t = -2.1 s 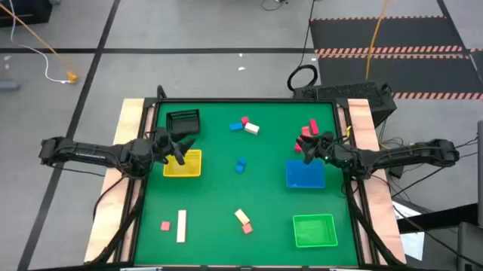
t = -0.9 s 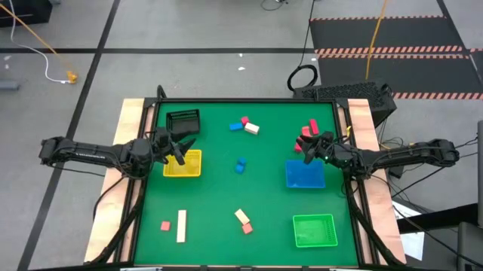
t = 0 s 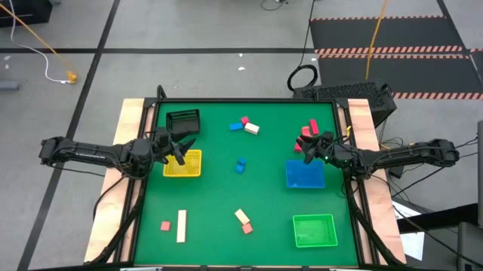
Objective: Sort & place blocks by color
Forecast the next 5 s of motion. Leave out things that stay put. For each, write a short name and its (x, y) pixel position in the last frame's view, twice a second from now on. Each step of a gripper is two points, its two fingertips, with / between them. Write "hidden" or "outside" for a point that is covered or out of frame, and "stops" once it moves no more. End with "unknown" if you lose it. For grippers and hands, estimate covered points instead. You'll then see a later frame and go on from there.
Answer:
robot's left gripper: (192, 132)/(196, 139) (192, 132)/(196, 139) (192, 132)/(196, 139) (191, 131)/(196, 138) (192, 131)/(195, 136) (191, 129)/(194, 133) (191, 127)/(192, 131) (204, 122)/(209, 130) (225, 132)/(230, 143) (233, 133)/(237, 144) (236, 125)/(240, 134)

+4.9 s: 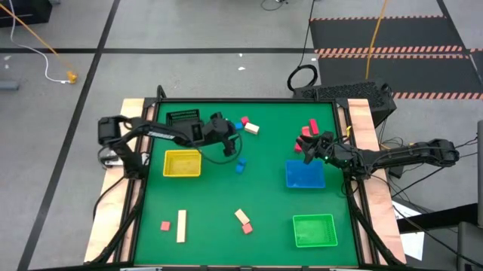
blue rectangular block: (236, 126) (236, 126) (236, 126) (236, 126) (237, 127) (238, 127) (233, 123) (221, 114) (208, 105) hidden hidden
robot's left gripper: (235, 127)/(239, 137) (234, 123)/(241, 131) (230, 121)/(237, 133) (230, 122)/(235, 133) (230, 123)/(236, 134) (235, 123)/(240, 135) (234, 126)/(236, 130) (231, 118)/(234, 123) (200, 108)/(203, 113) (179, 122)/(184, 125) (178, 123)/(184, 126)

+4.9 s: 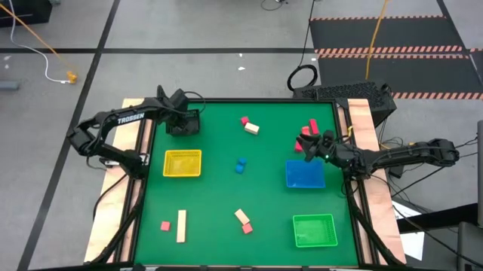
red cylinder: (314, 126) (314, 126) (314, 126) hidden hidden hidden hidden hidden hidden (283, 121) (274, 132)
robot's left gripper: (178, 123)/(184, 126) (177, 121)/(185, 124) (179, 112)/(187, 115) (202, 94)/(209, 97) (228, 75)/(233, 80) (234, 84)/(239, 90) (236, 87)/(240, 93) (237, 89)/(241, 96) (237, 98)/(241, 102) (250, 109)/(251, 117) (264, 126)/(263, 134)
robot's right gripper: (297, 139)/(300, 136) (301, 131)/(303, 129) (306, 123)/(307, 122) (306, 111)/(312, 111) (309, 115)/(321, 116) (310, 129)/(323, 130) (311, 128)/(321, 128) (312, 131)/(317, 130) (302, 127)/(305, 127) (281, 123)/(282, 122) (274, 139)/(274, 139)

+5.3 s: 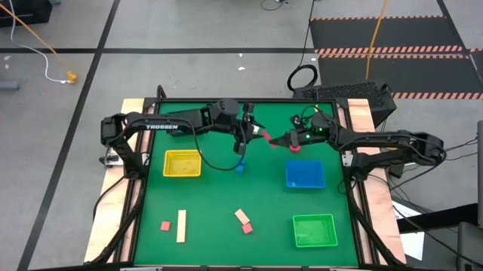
red cylinder: (269, 139) (266, 141) (264, 143) (264, 145) (248, 138) (203, 149) (189, 159) (183, 165) (179, 169) stops
robot's left gripper: (265, 129)/(263, 136) (265, 133)/(263, 141) (263, 140)/(261, 145) (262, 143)/(261, 146) (248, 135)/(248, 138) (193, 148)/(193, 151) (179, 162)/(180, 165) (178, 163)/(181, 166) (179, 164)/(184, 170) (200, 141)/(205, 148) (213, 120)/(216, 129)
robot's right gripper: (269, 141)/(269, 141) (265, 143)/(265, 143) (265, 145)/(266, 145) (265, 144)/(265, 144) (272, 135)/(274, 136) (278, 132)/(281, 130) (293, 132)/(299, 126) (301, 137)/(307, 130) (302, 138)/(308, 132) (303, 140)/(310, 133) (299, 144)/(306, 134)

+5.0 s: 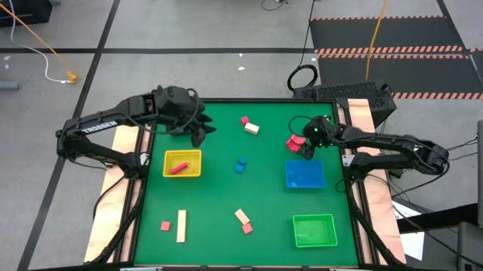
red rectangular block: (299, 139) (299, 139) (298, 138) (297, 138) (297, 137) (297, 137) (297, 137) (289, 128) (282, 143) (291, 158) (302, 169)
robot's left gripper: (213, 120)/(216, 129) (211, 117)/(215, 126) (211, 117)/(215, 126) (211, 117)/(215, 126) (211, 117)/(215, 126) (212, 117)/(215, 127) (212, 117)/(215, 127) (212, 117)/(215, 127) (211, 115)/(214, 126) (208, 107)/(212, 117) (208, 106)/(212, 117)
robot's right gripper: (299, 144)/(306, 134) (298, 144)/(305, 136) (302, 142)/(305, 140) (299, 143)/(302, 141) (298, 135)/(307, 136) (299, 134)/(306, 135) (299, 134)/(302, 135) (292, 125)/(293, 125) (280, 141)/(280, 141) (295, 157)/(296, 157) (303, 164)/(306, 163)

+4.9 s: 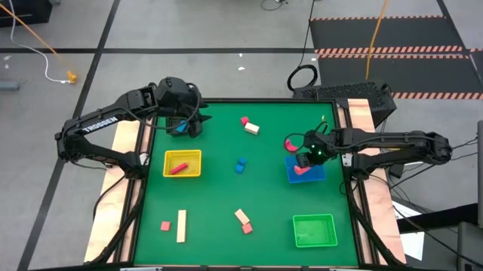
pale wooden block: (252, 128) (252, 128) (252, 128) (252, 128) (252, 128) (252, 128) (252, 128) (252, 128) (260, 132) (272, 137) (278, 140)
robot's left gripper: (208, 106)/(212, 117) (208, 107)/(212, 117) (208, 107)/(212, 116) (207, 115)/(212, 123) (208, 132)/(212, 140) (208, 134)/(212, 143) (208, 133)/(211, 143) (205, 133)/(208, 143) (205, 133)/(208, 142) (204, 129)/(208, 138) (201, 125)/(207, 133)
robot's right gripper: (304, 164)/(305, 163) (297, 166)/(306, 163) (289, 148)/(296, 145) (291, 126)/(300, 122) (273, 114)/(280, 108) (257, 128)/(263, 120) (250, 131)/(256, 122) (249, 132)/(255, 123) (251, 131)/(253, 127) (262, 131)/(265, 128) (292, 168)/(293, 166)

